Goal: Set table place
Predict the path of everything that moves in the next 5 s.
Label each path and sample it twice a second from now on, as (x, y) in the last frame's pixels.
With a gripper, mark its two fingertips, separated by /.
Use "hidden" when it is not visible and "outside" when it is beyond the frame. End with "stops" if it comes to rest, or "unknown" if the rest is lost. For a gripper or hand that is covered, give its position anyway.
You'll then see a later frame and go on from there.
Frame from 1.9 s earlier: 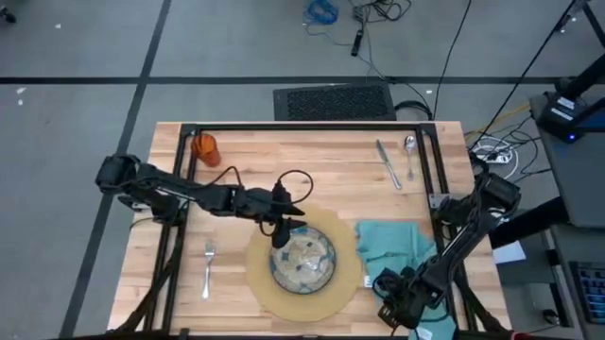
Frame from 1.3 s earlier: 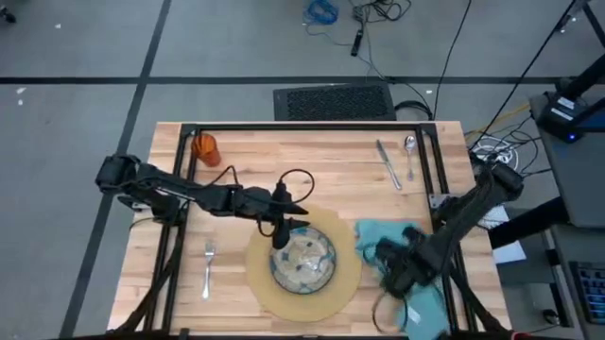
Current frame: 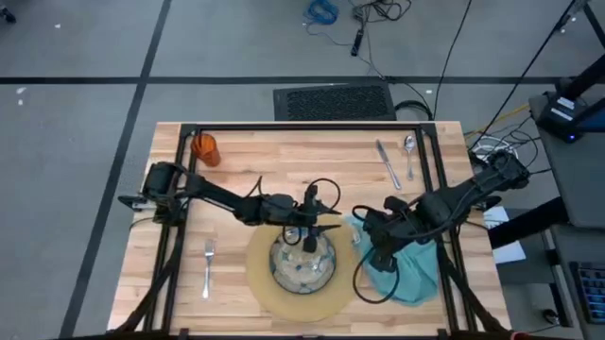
teal cloth napkin: (395, 259) (395, 259) (395, 259) (393, 258) (389, 254) (385, 251) (373, 237) (347, 205) (344, 200) (343, 199) (335, 193)
left gripper: (342, 213)/(342, 226) (344, 215)/(344, 227) (348, 217)/(348, 229) (346, 210)/(346, 221) (339, 202)/(339, 210) (332, 195)/(332, 199) (319, 175)/(319, 178) (296, 139)/(296, 142) (294, 135)/(294, 138) (294, 136)/(294, 139) (287, 139)/(287, 141)
right gripper: (364, 227)/(362, 230) (364, 227)/(362, 230) (364, 227)/(362, 230) (363, 226)/(361, 231) (360, 225)/(358, 232) (358, 224)/(354, 233) (350, 234)/(346, 245) (333, 259)/(328, 272) (332, 263)/(330, 277) (333, 259)/(331, 269) (343, 241)/(339, 252)

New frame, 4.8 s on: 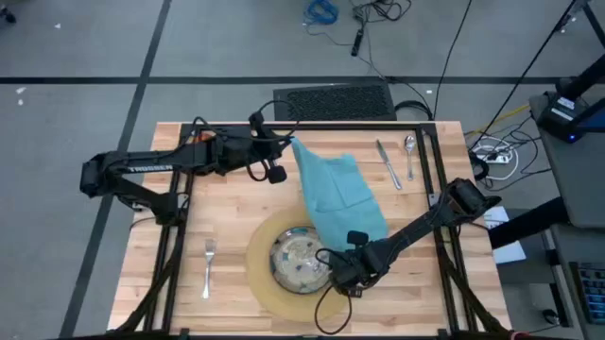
teal cloth napkin: (340, 196) (326, 189) (334, 187) (320, 197) (327, 202) (342, 205) stops
left gripper: (293, 137)/(293, 140) (279, 141)/(279, 144) (274, 160)/(274, 163) (268, 179)/(268, 182) (267, 176)/(267, 179) (268, 169)/(268, 172) stops
right gripper: (333, 253)/(331, 259) (357, 222)/(352, 241) (364, 184)/(362, 198) (360, 207)/(359, 214) (369, 199)/(370, 202) (381, 179)/(385, 180) (384, 173)/(390, 174) (373, 190)/(375, 198) (361, 208)/(361, 221) (357, 210)/(357, 225) (355, 210)/(355, 224)

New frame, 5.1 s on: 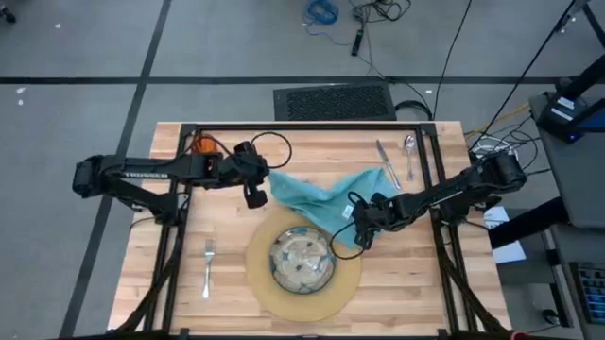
teal cloth napkin: (342, 205) (342, 207) (337, 203) (324, 182) (311, 161) (307, 156) (308, 158) (305, 148) (304, 151) (311, 173) (307, 147)
left gripper: (270, 170)/(270, 173) (270, 170)/(270, 173) (266, 161)/(266, 164) (248, 148)/(248, 151) (230, 135)/(230, 138) (232, 132)/(232, 135) (245, 134)/(245, 137) (244, 126)/(244, 129) (244, 134)/(244, 137) (250, 147)/(250, 150) (236, 90)/(236, 93)
right gripper: (354, 210)/(354, 224) (356, 210)/(356, 213) (366, 171)/(366, 175) (374, 147)/(374, 150) (382, 123)/(382, 126) (382, 116)/(382, 119) (375, 119)/(375, 122) (369, 112)/(369, 115) (368, 120)/(368, 123) (379, 134)/(379, 137) (376, 84)/(376, 87)

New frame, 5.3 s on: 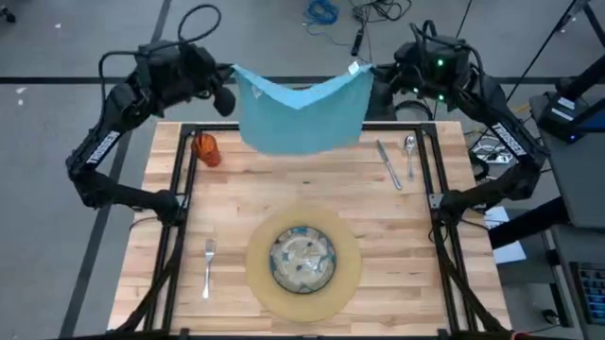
teal cloth napkin: (302, 111) (310, 132) (308, 171) (308, 177) (307, 189) (306, 197) (307, 202) stops
left gripper: (235, 66)/(235, 69) (247, 135)/(247, 138) (245, 180)/(245, 183) (246, 206)/(246, 208) (248, 223)/(248, 226) (249, 226)/(251, 238) (275, 217)/(277, 233) (320, 218)/(320, 235) (352, 236)/(351, 250) (358, 249)/(358, 259) (360, 253)/(359, 263)
right gripper: (371, 67)/(371, 70) (375, 124)/(375, 127) (372, 182)/(372, 185) (372, 185)/(372, 188) (368, 212)/(368, 215) (367, 223)/(367, 229) (367, 208)/(369, 217) (369, 166)/(375, 174) (368, 139)/(377, 145) (365, 143)/(375, 148) (365, 145)/(375, 150)

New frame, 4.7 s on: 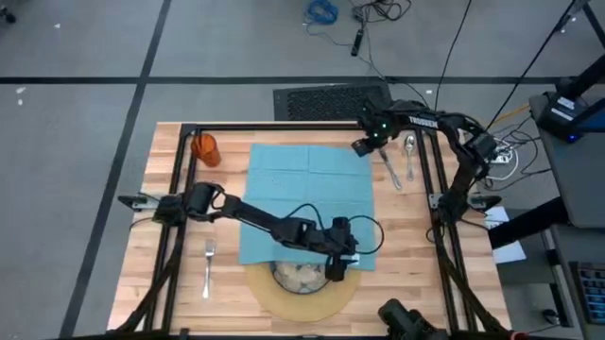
left gripper: (359, 252)/(359, 262) (360, 254)/(359, 264) (358, 257)/(355, 269) (355, 258)/(353, 267) (357, 256)/(356, 261) (355, 254)/(354, 258) (346, 247)/(345, 251) (339, 242)/(339, 246) (332, 237)/(334, 240) (328, 234)/(329, 237) (326, 233)/(328, 236)
right gripper: (365, 144)/(374, 149) (366, 145)/(375, 150) (365, 146)/(374, 151) (366, 148)/(372, 151) (368, 147)/(371, 149) (366, 144)/(369, 145) (361, 143)/(364, 145) (362, 150)/(364, 152) (362, 156)/(364, 158) (361, 161)/(363, 164) (358, 163)/(360, 167)

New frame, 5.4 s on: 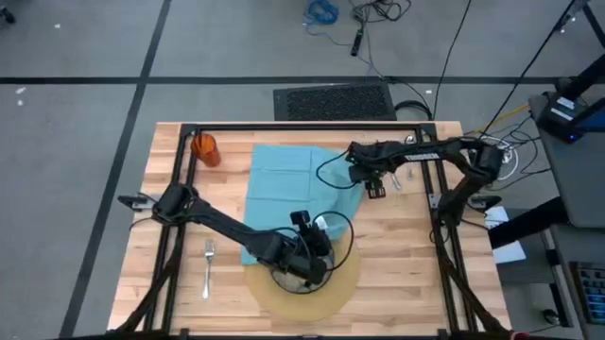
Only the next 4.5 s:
left gripper: (325, 232)/(327, 235) (325, 232)/(327, 235) (325, 232)/(327, 235) (326, 233)/(327, 236) (326, 233)/(328, 236) (326, 234)/(328, 236) (330, 238)/(332, 244) (337, 254)/(337, 266) (341, 270)/(337, 286) (347, 273)/(341, 289)
right gripper: (355, 165)/(358, 169) (356, 164)/(359, 168) (356, 162)/(359, 166) (358, 161)/(361, 164) (359, 159)/(362, 162) (360, 157)/(364, 161) stops

